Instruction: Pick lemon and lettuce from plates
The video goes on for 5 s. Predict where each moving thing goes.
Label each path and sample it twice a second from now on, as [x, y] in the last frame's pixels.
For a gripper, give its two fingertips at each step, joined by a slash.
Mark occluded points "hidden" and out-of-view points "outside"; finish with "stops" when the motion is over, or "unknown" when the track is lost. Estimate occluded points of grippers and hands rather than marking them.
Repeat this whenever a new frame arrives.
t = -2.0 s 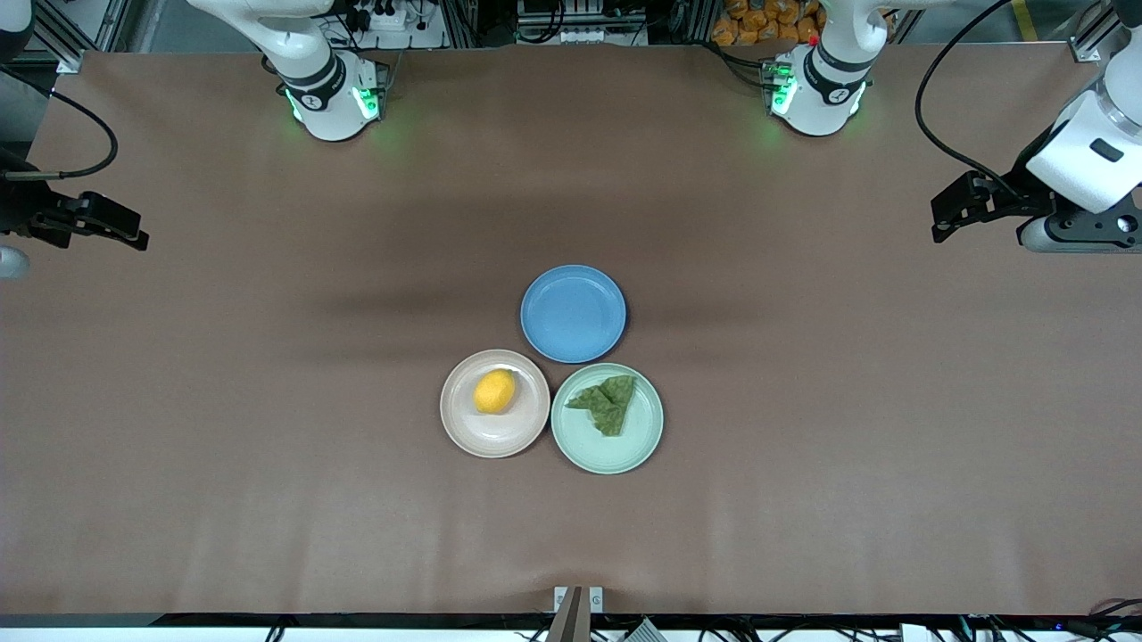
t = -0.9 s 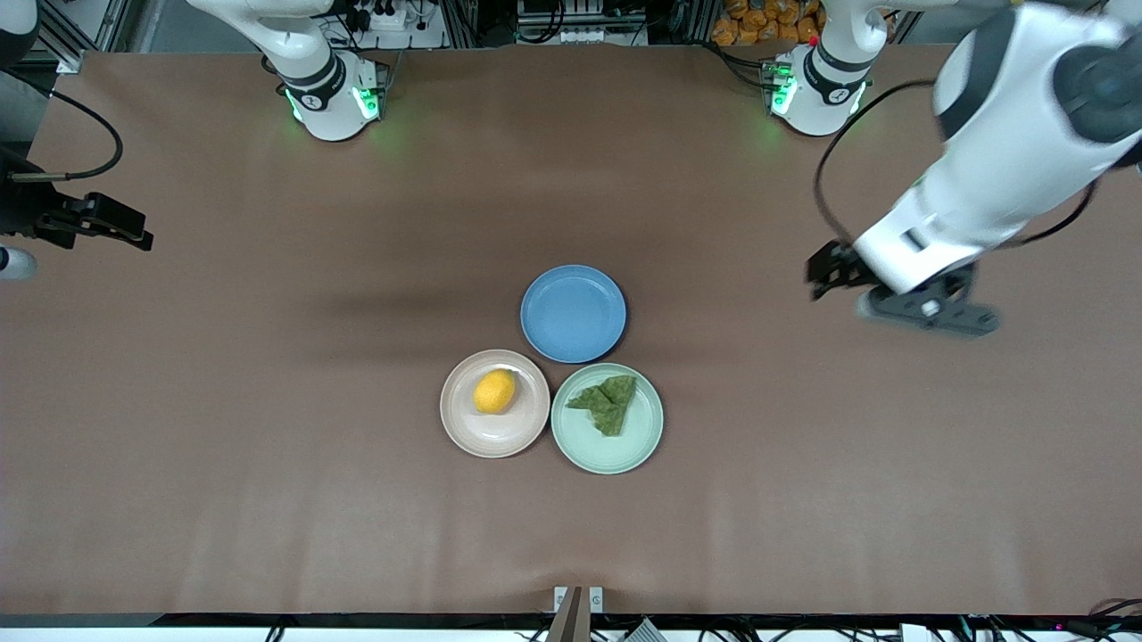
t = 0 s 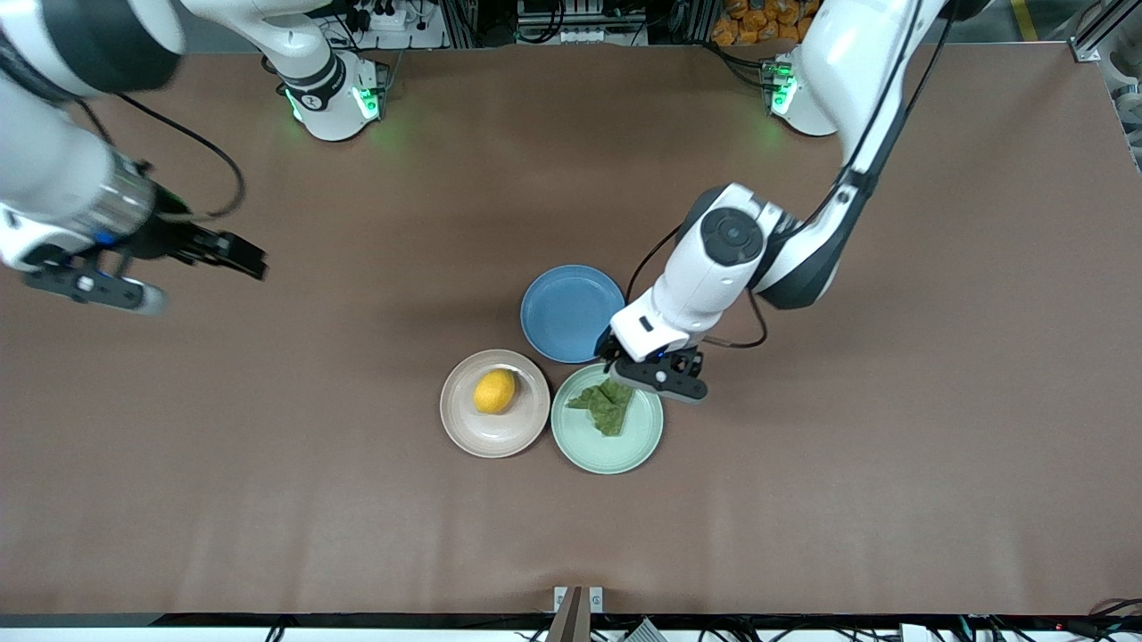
green lettuce leaf: [605, 403] [605, 403] [605, 404] [606, 409] [609, 414] [661, 426] [766, 441] [838, 437] [830, 429] [821, 423] [821, 423]
robot's left gripper: [608, 368]/[661, 384] [591, 392]/[637, 407] [591, 395]/[629, 408] [598, 405]/[618, 411] [613, 412]/[620, 415] [660, 421]/[662, 421] [770, 445]/[772, 445] [857, 432]/[859, 433] [822, 426]/[833, 426] [822, 438]/[867, 438] [870, 436]/[927, 435]
robot's right gripper: [197, 258]/[260, 271] [307, 293]/[360, 314] [387, 322]/[433, 349] [431, 346]/[475, 371] [463, 360]/[505, 384] [472, 369]/[512, 392] [473, 376]/[513, 399] [478, 378]/[517, 400] [478, 383]/[513, 403] [481, 388]/[507, 403] [469, 390]/[494, 406]

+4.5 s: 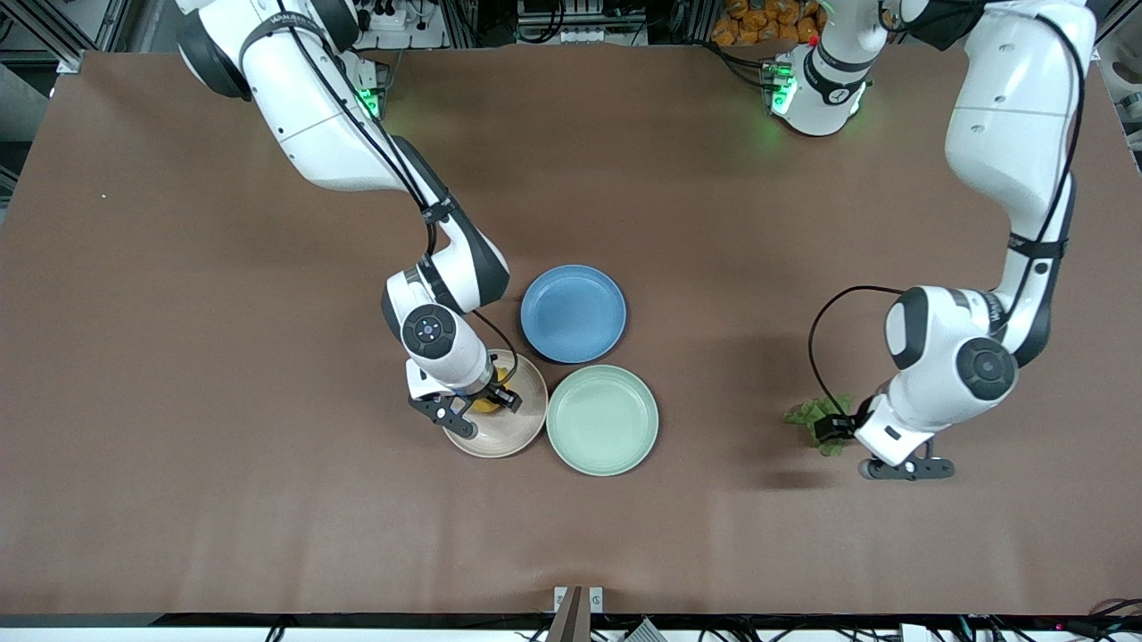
yellow lemon: [489, 391] [476, 395] [452, 398] [416, 401] [357, 409] [290, 409] [271, 383] [262, 361] [268, 354] [281, 361] [287, 364]
robot's left gripper: [823, 439]/[869, 439] [872, 435]/[929, 434] [935, 348]/[1004, 347] [961, 275]/[1037, 272] [961, 248]/[1039, 244] stops
robot's right gripper: [481, 388]/[507, 403] [468, 390]/[493, 406] [446, 393]/[473, 407] [403, 400]/[433, 411] [356, 408]/[388, 415] [286, 408]/[317, 410] [260, 382]/[290, 381] [258, 364]/[288, 361] [266, 360]/[295, 357] [259, 363]/[300, 359] [231, 366]/[278, 362]

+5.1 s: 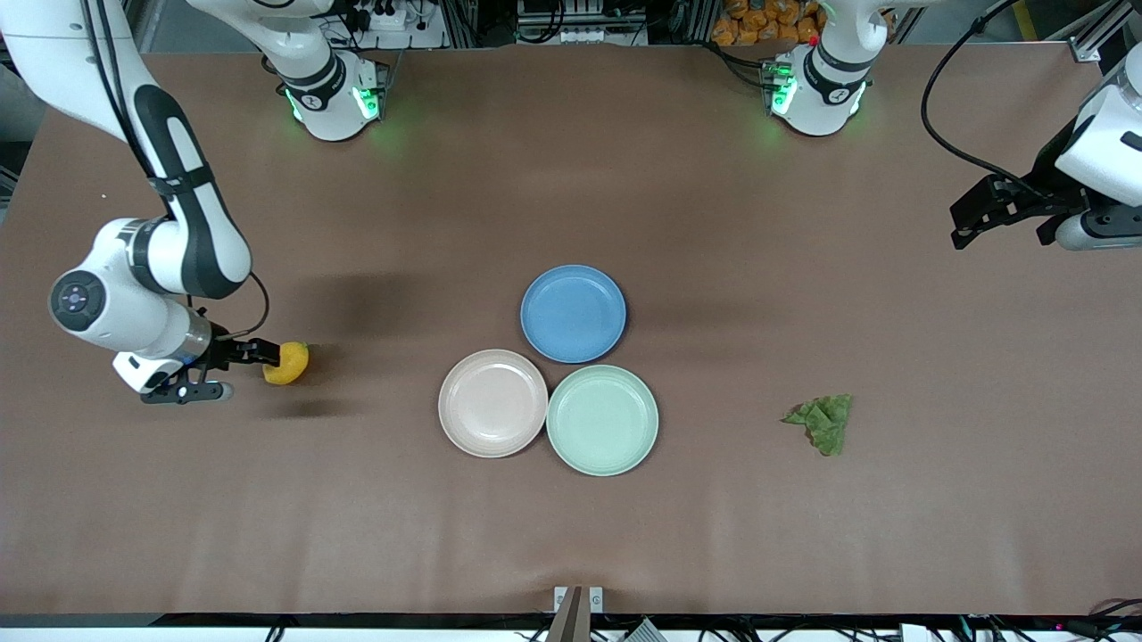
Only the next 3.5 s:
robot's left gripper: [958, 244]/[1036, 239] [960, 244]/[1038, 239] [975, 246]/[1052, 239] [979, 247]/[1056, 239] stops
robot's right gripper: [228, 365]/[276, 362] [190, 362]/[241, 359] [158, 335]/[214, 330] [121, 298]/[182, 293] [76, 268]/[144, 262] [58, 246]/[129, 240] stops

